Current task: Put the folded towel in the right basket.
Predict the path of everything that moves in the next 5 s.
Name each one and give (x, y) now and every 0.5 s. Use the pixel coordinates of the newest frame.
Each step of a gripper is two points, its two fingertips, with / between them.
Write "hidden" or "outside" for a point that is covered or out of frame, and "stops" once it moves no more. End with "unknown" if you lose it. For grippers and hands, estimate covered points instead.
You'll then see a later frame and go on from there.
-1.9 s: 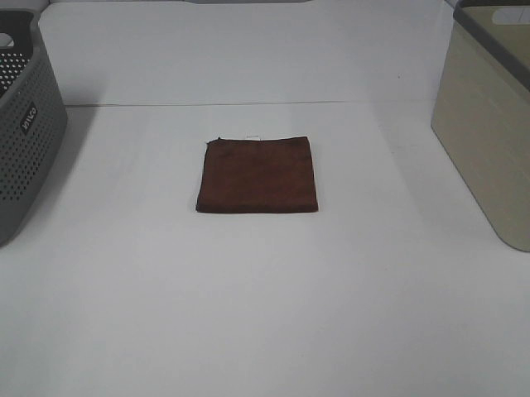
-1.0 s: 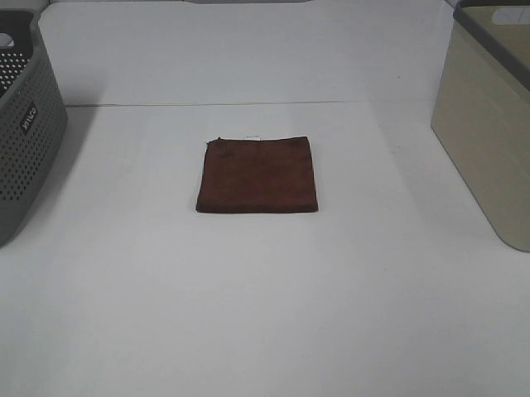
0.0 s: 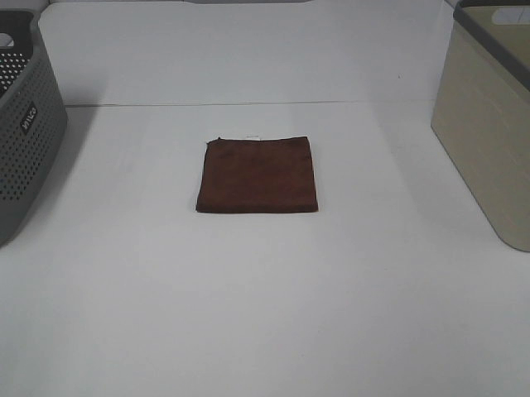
black robot gripper: outside outside outside outside outside outside (457, 41)/(513, 51) (354, 108)/(401, 114) (299, 161)/(339, 169) (288, 174)/(324, 182) (283, 172)/(315, 180)

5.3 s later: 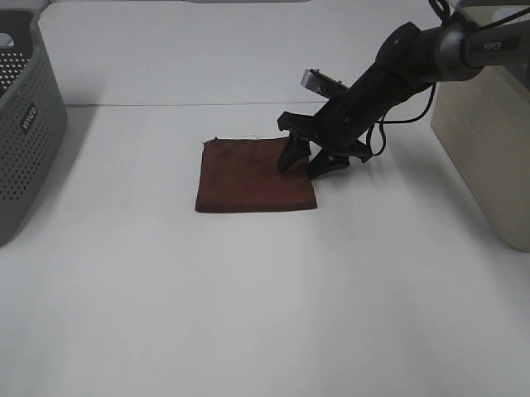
folded brown towel: (256, 175) (256, 175) (237, 176) (262, 164) (325, 95) (399, 29) (485, 33) hidden hidden hidden hidden
black robot gripper: (281, 170)/(311, 177) (285, 171)/(315, 178) (273, 179)/(284, 183) (288, 141)/(291, 144) (329, 57)/(333, 60) outside outside outside outside outside outside

